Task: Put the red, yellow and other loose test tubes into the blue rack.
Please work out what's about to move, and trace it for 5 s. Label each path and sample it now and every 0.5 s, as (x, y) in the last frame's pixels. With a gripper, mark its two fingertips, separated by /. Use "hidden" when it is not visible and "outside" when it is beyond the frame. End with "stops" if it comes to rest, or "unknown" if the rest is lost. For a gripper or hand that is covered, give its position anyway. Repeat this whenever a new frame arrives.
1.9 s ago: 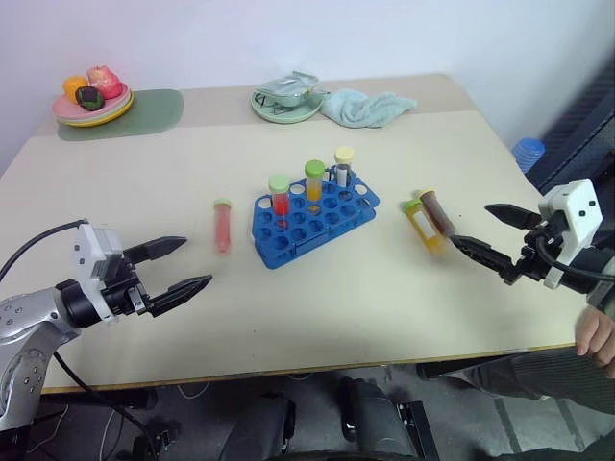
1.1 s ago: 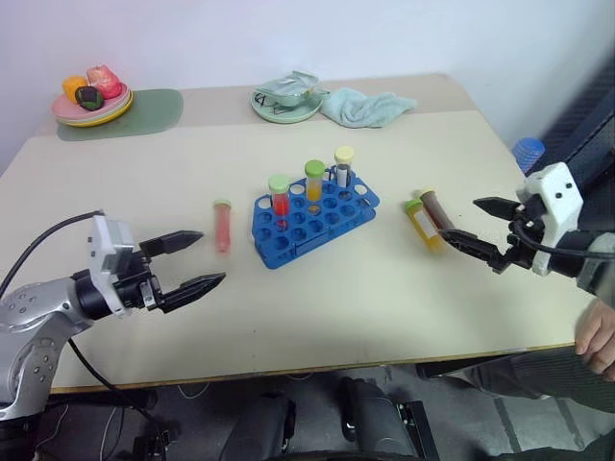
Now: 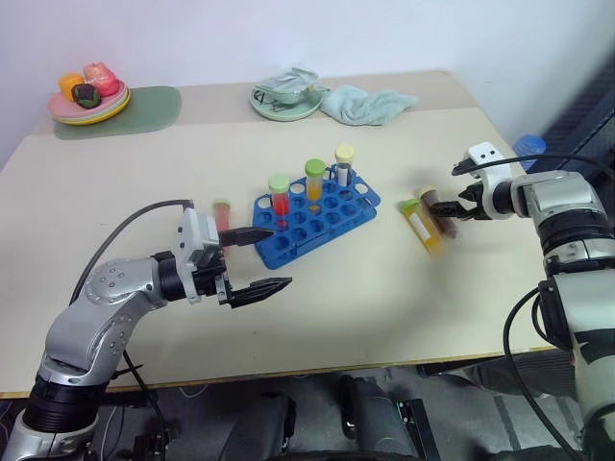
brown test tube with cream cap: (439, 212) (438, 207) (429, 196) (391, 175) (362, 162) (355, 172) (354, 172) (352, 187) (352, 189) (357, 188) (361, 188)
red test tube with pale green cap: (223, 226) (215, 228) (215, 228) (214, 228) (211, 229) (207, 230) (207, 230) (209, 230) (210, 230) (214, 229) (217, 228)
left gripper: (274, 232)/(292, 279) (274, 233)/(292, 280) (272, 234)/(291, 280) (268, 230)/(287, 273) (261, 230)/(283, 271) (258, 233)/(281, 273) (255, 229)/(280, 269) (255, 227)/(280, 267) (259, 228)/(282, 271) (274, 228)/(292, 273) (274, 233)/(293, 277)
right gripper: (457, 195)/(430, 208) (443, 197)/(428, 206) (431, 186)/(415, 198) (398, 166)/(379, 173) (373, 155)/(353, 158) (365, 164)/(346, 166) (364, 163)/(345, 166) (363, 167)/(330, 181) (402, 151)/(360, 175) (431, 186)/(399, 204) (434, 201)/(404, 215)

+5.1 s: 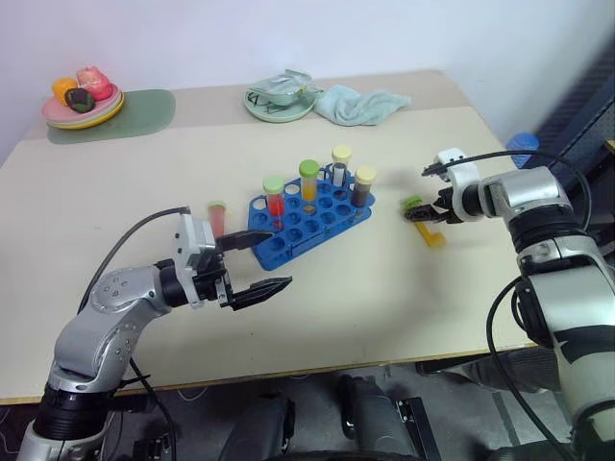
brown test tube with cream cap: (361, 188) (360, 188) (359, 188) (357, 189) (351, 189) (348, 189) (348, 189) (348, 189) (357, 188) (360, 188) (367, 187)
yellow test tube with green cap: (424, 222) (426, 221) (394, 233) (351, 180) (334, 177) (320, 192) (316, 200) (315, 206) (324, 206) (327, 205) (334, 204)
left gripper: (273, 234)/(292, 279) (272, 236)/(293, 280) (269, 234)/(289, 278) (263, 232)/(284, 275) (255, 234)/(277, 273) (247, 239)/(271, 278) (245, 237)/(270, 275) (243, 233)/(269, 271) (191, 191)/(226, 205) (207, 170)/(223, 181) (215, 197)/(231, 209)
right gripper: (433, 203)/(404, 215) (430, 206)/(410, 220) (395, 219)/(380, 236) (361, 167)/(337, 179) (347, 167)/(323, 170) (332, 178)/(308, 185) (330, 175)/(299, 191) (328, 172)/(292, 196) (368, 184)/(344, 226) (370, 155)/(362, 213) (358, 169)/(348, 222)

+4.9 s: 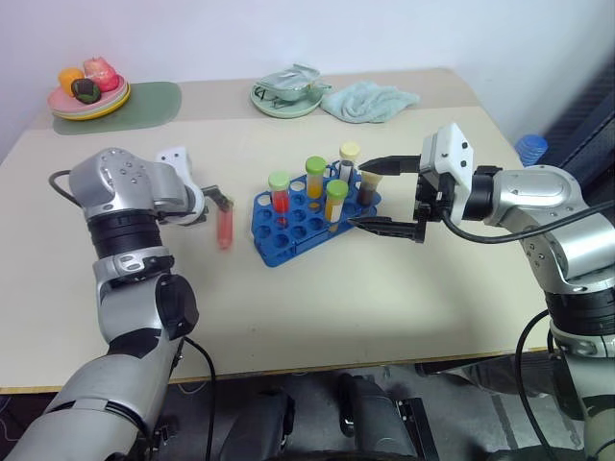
red test tube with pale green cap: (225, 224) (221, 224) (217, 221) (208, 208) (221, 205) (264, 201) (300, 202) (306, 206) (307, 206) (301, 216) (299, 222)
left gripper: (215, 191)/(229, 207) (214, 214)/(237, 213) (215, 214)/(237, 211) (208, 196)/(223, 195) (219, 191)/(236, 194) (261, 187)/(278, 193) (297, 187)/(314, 197) (304, 193)/(320, 205) (305, 194)/(321, 205) (282, 195)/(304, 220) (243, 214)/(269, 248)
right gripper: (357, 167)/(347, 221) (361, 174)/(350, 227) (361, 181)/(351, 234) (358, 189)/(348, 241) (361, 198)/(349, 250) (377, 207)/(356, 254) (391, 212)/(362, 256) (390, 210)/(361, 255) (386, 208)/(358, 254) (384, 210)/(357, 255) (406, 216)/(376, 257)

